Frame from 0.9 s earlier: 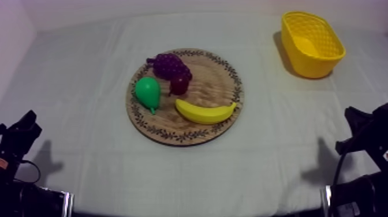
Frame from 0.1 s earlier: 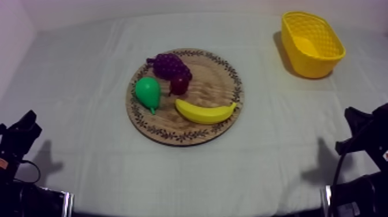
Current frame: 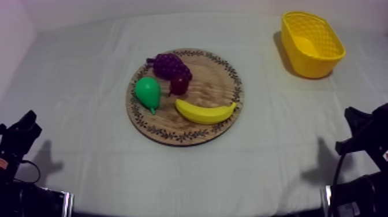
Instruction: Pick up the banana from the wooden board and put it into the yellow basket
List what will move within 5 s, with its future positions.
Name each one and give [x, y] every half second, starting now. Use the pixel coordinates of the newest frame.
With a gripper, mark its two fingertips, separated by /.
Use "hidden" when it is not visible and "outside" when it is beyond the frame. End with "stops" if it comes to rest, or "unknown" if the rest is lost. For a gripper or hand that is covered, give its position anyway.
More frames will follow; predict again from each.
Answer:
yellow toy banana: [206, 113] [206, 113] [206, 113] [206, 113] [206, 113] [206, 113] [206, 113] [206, 113] [206, 113] [206, 114] [211, 88]
robot's right gripper: [347, 111]/[347, 111] [353, 109]/[353, 109] [350, 60]/[351, 60] [282, 50]/[283, 49] [244, 118]/[245, 113] [233, 134]/[239, 84] [222, 125]/[229, 82] [204, 125]/[214, 91] [198, 124]/[208, 96] [201, 126]/[205, 107] [202, 107]/[206, 93]

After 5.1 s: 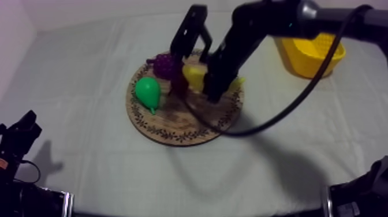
yellow toy banana: [213, 81] [271, 24] [310, 14] [317, 33] [310, 52] stops
robot's right gripper: [207, 94]/[211, 80] [262, 19]/[270, 13] [307, 17]/[316, 15] [305, 35]/[316, 33] [307, 29]/[315, 28] [330, 35]/[331, 35] [339, 71]/[340, 71] [345, 113]/[345, 113] [352, 110]/[353, 109] stops

